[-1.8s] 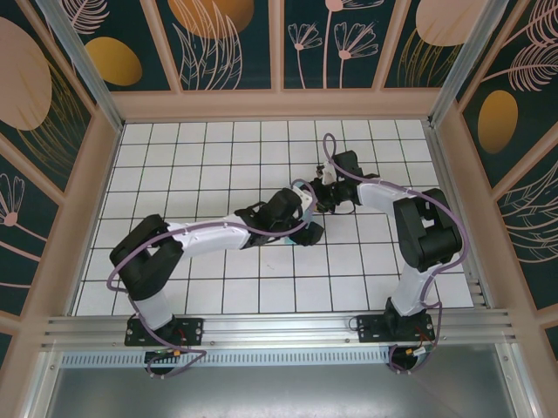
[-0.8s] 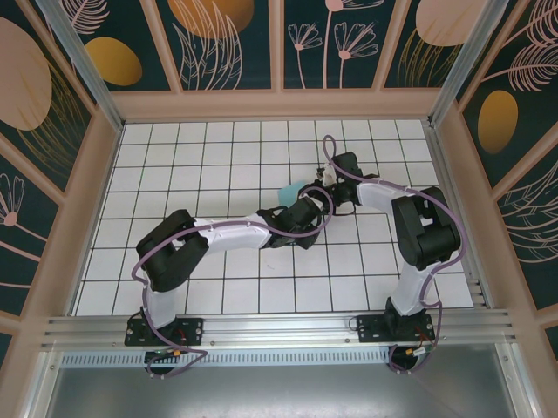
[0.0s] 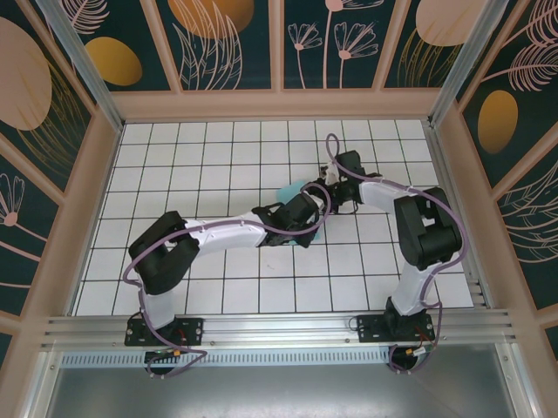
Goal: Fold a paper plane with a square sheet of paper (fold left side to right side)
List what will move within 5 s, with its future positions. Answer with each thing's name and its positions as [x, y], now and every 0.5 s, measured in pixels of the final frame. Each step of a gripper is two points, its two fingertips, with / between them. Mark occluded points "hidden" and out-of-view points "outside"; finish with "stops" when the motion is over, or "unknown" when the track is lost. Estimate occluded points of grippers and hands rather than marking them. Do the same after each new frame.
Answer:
robot's left gripper: [308, 228]/[309, 229] [304, 226]/[304, 226] [302, 225]/[302, 225] [292, 225]/[293, 225] [289, 221]/[289, 221] stops
robot's right gripper: [299, 199]/[308, 205] [323, 201]/[327, 205] [312, 231]/[314, 232] [313, 233]/[315, 234] [313, 233]/[315, 235] [312, 233]/[315, 235] [312, 233]/[315, 234] [312, 233]/[315, 234] [312, 231]/[315, 233] [303, 214]/[306, 215] [298, 216]/[300, 218]

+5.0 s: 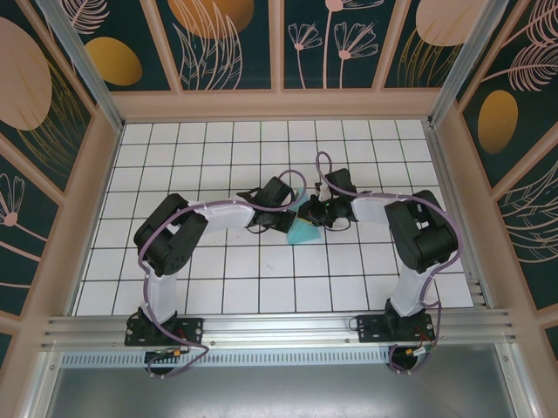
robot's left gripper: [287, 222]/[288, 222] [287, 222]/[287, 222] [282, 217]/[289, 220] [289, 219]/[298, 222] [294, 234]/[302, 237] [293, 237]/[301, 239] [294, 240]/[301, 243] [296, 239]/[304, 243] [298, 240]/[306, 243] [294, 243]/[302, 246] [293, 243]/[301, 247]

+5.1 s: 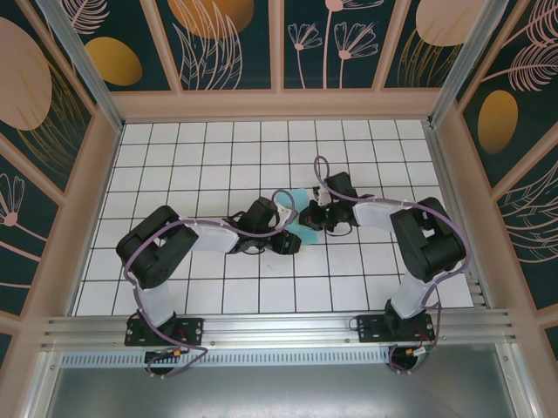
robot's left gripper: [293, 243]/[301, 246] [293, 243]/[300, 246] [292, 243]/[299, 246] [284, 239]/[291, 241] [295, 237]/[301, 238] stops
robot's right gripper: [299, 222]/[299, 223] [294, 227]/[295, 227] [301, 218]/[303, 218] [297, 224]/[299, 224] [296, 225]/[297, 226] [294, 222]/[295, 223] [295, 218]/[295, 218] [298, 224]/[299, 224] [306, 219]/[307, 219] [315, 214]/[316, 215] [305, 220]/[306, 221]

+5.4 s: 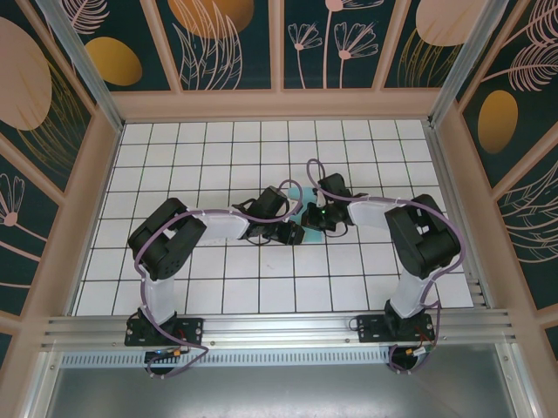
robot's left gripper: [295, 236]/[302, 238] [295, 236]/[301, 238] [295, 235]/[302, 237] [306, 222]/[313, 224] [304, 231]/[311, 233] [297, 237]/[304, 241] [305, 212]/[315, 215] [276, 200]/[290, 201] [270, 200]/[283, 200] [294, 226]/[302, 226] [298, 228]/[307, 228]
robot's right gripper: [304, 223]/[305, 223] [316, 217]/[316, 217] [319, 215]/[320, 215] [320, 214]/[321, 215] [320, 214]/[321, 214] [319, 215]/[320, 215] [322, 207]/[327, 209] [317, 209]/[327, 214] [299, 215]/[308, 219] [309, 211]/[314, 213] [312, 211]/[319, 214]

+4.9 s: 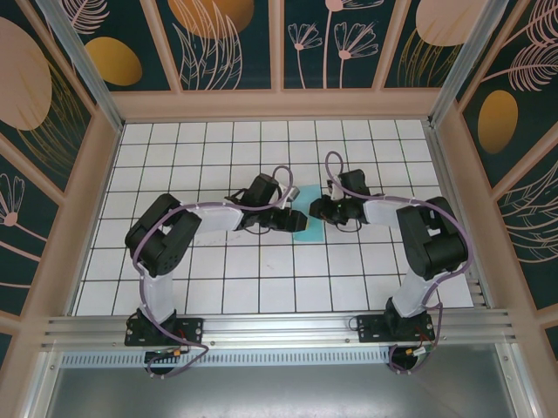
light blue folded paper: [308, 212] [309, 212] [309, 212] [308, 212] [308, 212] [308, 212] [308, 212] [308, 211] [307, 211] [307, 209] [314, 173]
robot's left gripper: [299, 225]/[307, 226] [299, 228]/[308, 228] [299, 228]/[308, 229] [300, 231]/[309, 233] [299, 237]/[308, 239] [295, 243]/[303, 246] [285, 221]/[294, 222] [289, 216]/[299, 215] [296, 212]/[296, 212] [291, 209]/[296, 209] [261, 176]/[282, 175]
robot's right gripper: [310, 212]/[316, 215] [314, 207]/[321, 209] [307, 214]/[313, 217] [309, 212]/[315, 214] [309, 212]/[315, 214] [309, 212]/[315, 214] [309, 208]/[316, 211] [320, 199]/[332, 203] [314, 208]/[325, 214] [304, 211]/[309, 213] [318, 177]/[318, 177]

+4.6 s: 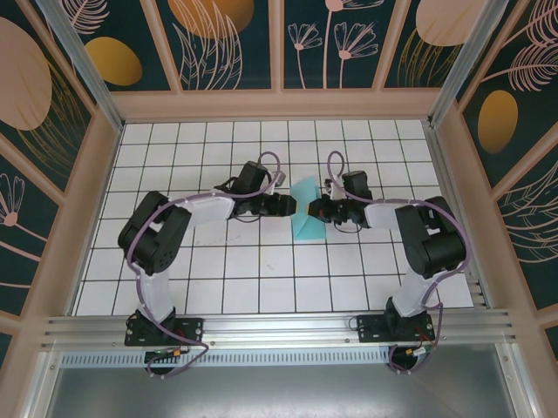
light blue folded paper: [307, 209] [316, 167] [301, 153] [295, 147] [293, 151] [278, 161] [276, 179] [285, 204] [289, 207] [285, 208] [282, 209]
robot's left gripper: [284, 208]/[295, 208] [265, 171]/[283, 169] [286, 171]/[291, 168] [292, 174]/[294, 173] [292, 179]/[292, 179] [268, 187]/[269, 187] [262, 200]/[262, 200] [274, 222]/[283, 228] [283, 199]/[302, 206] [240, 195]/[265, 194] [239, 195]/[264, 194]
robot's right gripper: [307, 211]/[307, 211] [318, 167]/[318, 167] [300, 152]/[300, 152] [298, 152]/[298, 152] [307, 151]/[311, 153] [350, 168]/[366, 174] [360, 178]/[377, 185] [358, 187]/[375, 194] [341, 195]/[358, 203] [293, 188]/[319, 195] [285, 188]/[311, 195]

